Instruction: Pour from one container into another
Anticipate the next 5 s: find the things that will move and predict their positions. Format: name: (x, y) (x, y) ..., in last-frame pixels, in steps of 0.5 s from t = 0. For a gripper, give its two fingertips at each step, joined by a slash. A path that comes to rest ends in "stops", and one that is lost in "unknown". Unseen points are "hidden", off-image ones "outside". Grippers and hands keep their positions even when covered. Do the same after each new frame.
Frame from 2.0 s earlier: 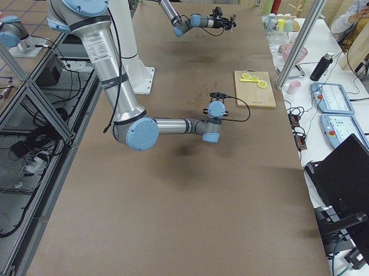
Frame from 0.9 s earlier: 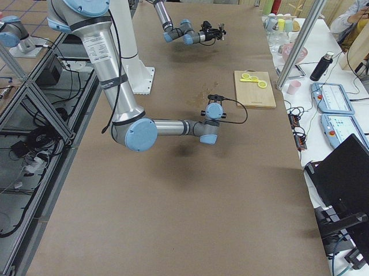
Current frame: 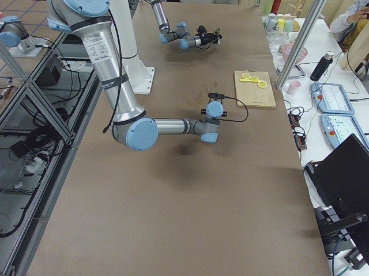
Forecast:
robot's left gripper: (221, 36)/(222, 37) (219, 37)/(220, 39) (218, 39)/(219, 41) (217, 40)/(218, 41) (217, 40)/(218, 41) (216, 39)/(218, 42) (214, 38)/(218, 43) (212, 36)/(216, 42) (208, 33)/(211, 39) (205, 23)/(208, 30) (204, 18)/(206, 27)
robot's right gripper: (207, 113)/(221, 115) (208, 108)/(222, 110) (208, 102)/(222, 105) (215, 98)/(230, 102) (221, 92)/(236, 97) (231, 97)/(245, 106) (233, 111)/(245, 123) (238, 135)/(247, 149) (233, 158)/(239, 176) (219, 177)/(220, 197) (206, 188)/(204, 208)

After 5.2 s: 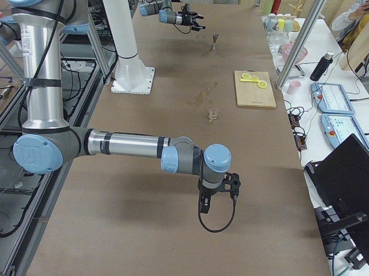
robot's left gripper: (204, 19)/(205, 29) (209, 23)/(206, 35) (220, 26)/(214, 36) (234, 21)/(226, 29) (236, 6)/(232, 12) outside/(220, 3) outside/(208, 1) outside/(205, 2) outside/(202, 2) outside/(199, 0) outside/(199, 0)

